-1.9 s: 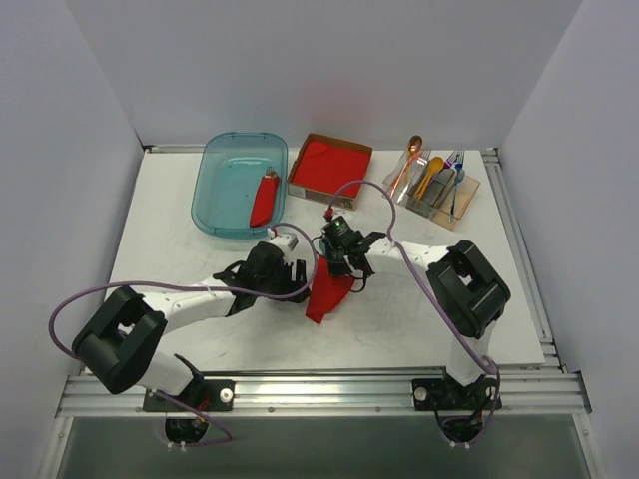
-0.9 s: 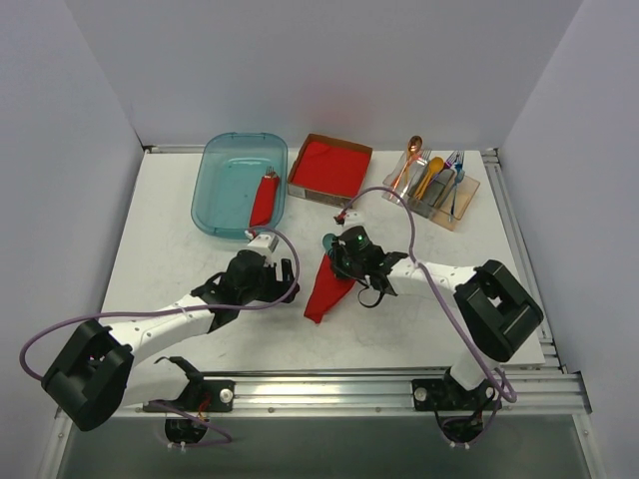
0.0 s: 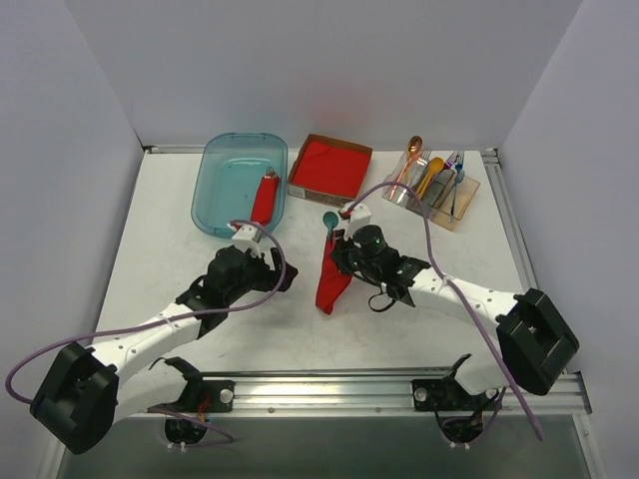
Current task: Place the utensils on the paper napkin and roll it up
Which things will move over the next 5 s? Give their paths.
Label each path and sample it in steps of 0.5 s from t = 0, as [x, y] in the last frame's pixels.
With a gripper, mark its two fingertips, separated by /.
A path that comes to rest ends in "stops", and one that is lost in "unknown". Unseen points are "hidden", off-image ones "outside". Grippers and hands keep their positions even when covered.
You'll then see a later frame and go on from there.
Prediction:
red paper napkin: [333, 274] [338, 263] [337, 258] [335, 255] [334, 255] [333, 255] [332, 255] [330, 254] [329, 254] [328, 257] [330, 262]
teal spoon: [327, 254] [329, 246] [328, 241] [326, 236] [323, 235] [323, 235] [323, 234] [321, 233] [319, 237] [318, 240] [320, 246]
robot's left gripper: [270, 266]/[296, 269] [273, 260]/[296, 265] [282, 252]/[303, 260] [299, 230]/[314, 245] [316, 225]/[321, 245] [327, 232]/[329, 252] [332, 233]/[331, 252] [336, 239]/[334, 255] [335, 239]/[332, 255] [334, 243]/[331, 259] [335, 250]/[333, 260]
robot's right gripper: [331, 254]/[333, 253] [331, 248]/[334, 247] [330, 243]/[332, 242] [328, 232]/[331, 230] [327, 237]/[330, 235] stops

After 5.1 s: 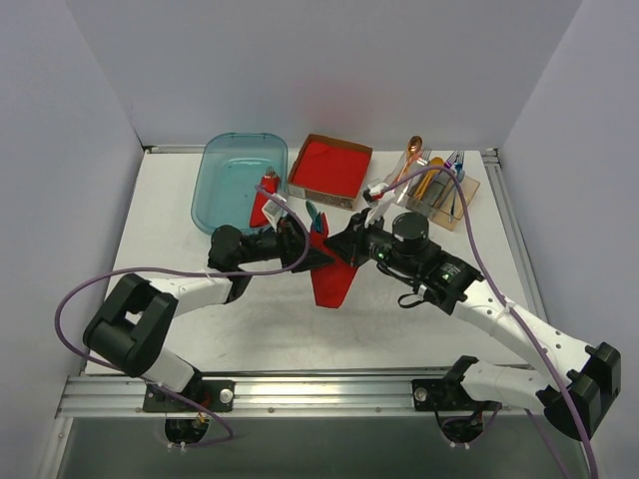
red paper napkin: [332, 263] [333, 271] [334, 268] [334, 258] [335, 253] [336, 249] [335, 241] [334, 239] [334, 237] [332, 239] [329, 241]
teal spoon: [321, 247] [321, 254] [322, 252] [321, 242] [321, 236] [321, 231] [319, 223] stops
robot's left gripper: [335, 252]/[334, 258] [337, 257]/[337, 257] [338, 257]/[338, 257] [337, 244]/[337, 244] [337, 234]/[337, 234] [337, 231]/[337, 231] [335, 222]/[335, 222] [335, 225]/[335, 225] [336, 223]/[336, 223] [332, 224]/[332, 224] [329, 224]/[329, 224]
robot's right gripper: [326, 239]/[328, 238] [327, 242]/[329, 241] [337, 238]/[350, 233] [336, 258]/[359, 244] [318, 259]/[334, 247] [317, 259]/[320, 257] [318, 267]/[324, 262] [315, 274]/[328, 264] [318, 274]/[321, 272] [338, 269]/[355, 260] [348, 252]/[363, 245]

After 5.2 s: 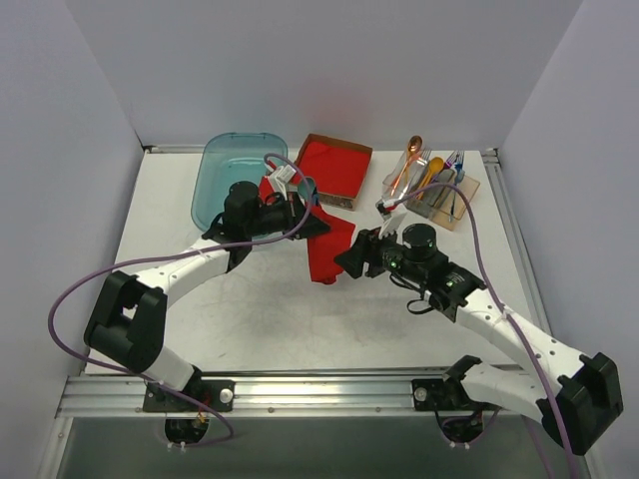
red paper napkin: [327, 242] [327, 247] [327, 250] [327, 251] [327, 252] [327, 253] [326, 254] [324, 255] stops
teal spoon: [316, 226] [317, 229] [319, 232] [321, 232] [321, 233] [321, 234] [321, 235] [321, 237] stops
robot's left gripper: [330, 227]/[330, 227] [331, 231]/[331, 231] [333, 233]/[333, 233] [336, 234]/[336, 234] [336, 234]/[336, 234] [336, 236]/[336, 236] [337, 235]/[337, 235] [336, 237]/[337, 237] [332, 232]/[338, 234] [323, 230]/[334, 232] [316, 236]/[327, 237]
robot's right gripper: [335, 258]/[350, 252] [328, 256]/[343, 250] [324, 255]/[338, 249] [323, 248]/[340, 242] [321, 247]/[332, 242] [321, 249]/[326, 246] [321, 248]/[325, 246] [322, 251]/[325, 250] [322, 253]/[324, 252] stops

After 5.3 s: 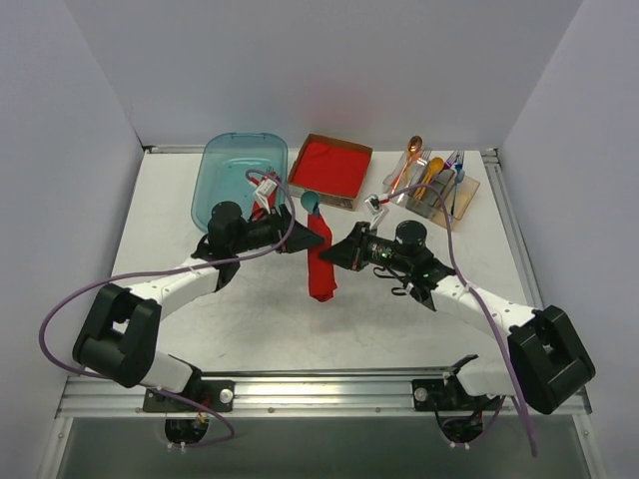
red paper napkin: [321, 256] [317, 253] [313, 249] [309, 247] [309, 246] [308, 246] [308, 246] [308, 249] stops
teal spoon: [316, 241] [312, 236] [308, 232] [304, 228] [303, 228] [302, 229] [302, 230] [302, 231] [302, 233] stops
robot's left gripper: [314, 237]/[324, 238] [317, 234]/[324, 235] [322, 230]/[326, 230] [328, 228]/[327, 228] [331, 231]/[329, 231] [329, 232]/[329, 233] [324, 227]/[323, 226] stops
robot's right gripper: [319, 254]/[321, 254] [317, 253]/[318, 253] [312, 245]/[313, 245] [308, 242]/[309, 242] [306, 242]/[307, 242] [307, 243]/[308, 243] [307, 243]/[308, 243] [308, 244]/[309, 243] [308, 246]/[309, 246] [312, 247]/[321, 244] [307, 259]/[317, 256]

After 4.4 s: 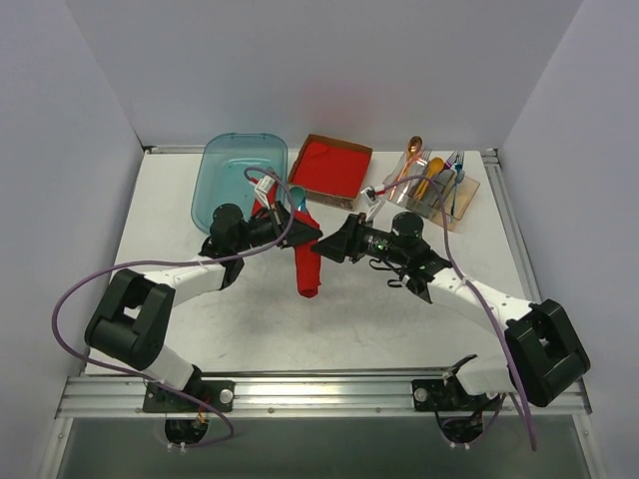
robot's left gripper: [322, 232]/[322, 231] [323, 231]/[323, 231] [324, 229]/[324, 229] [325, 227]/[325, 227] [323, 232]/[325, 230] [317, 234]/[324, 232] [313, 243]/[321, 240] stops
robot's right gripper: [311, 247]/[320, 244] [309, 257]/[319, 254] [301, 264]/[308, 262] [303, 263]/[304, 262] [303, 265]/[304, 265] [303, 267]/[305, 266] [302, 264]/[304, 264] stops

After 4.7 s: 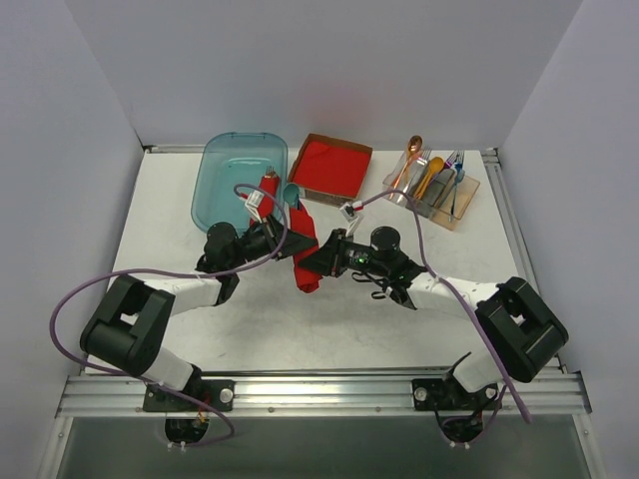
red paper napkin: [305, 247] [304, 247] [287, 223] [273, 200] [254, 186] [241, 181] [242, 195] [243, 197] [248, 198] stops
teal spoon: [299, 233] [299, 233] [283, 207] [272, 187] [254, 174] [242, 169] [244, 183] [244, 186] [250, 188] stops
robot's left gripper: [315, 241]/[316, 241] [314, 241]/[315, 240] [300, 221]/[301, 221] [282, 196]/[283, 195] [260, 186]/[261, 185] [249, 179]/[250, 179] [250, 197]/[252, 196] [250, 202]/[251, 201] [255, 201]/[257, 201] stops
robot's right gripper: [298, 263]/[300, 262] [297, 262]/[301, 260] [305, 244]/[318, 242] [311, 240]/[324, 238] [307, 246]/[319, 243] stops

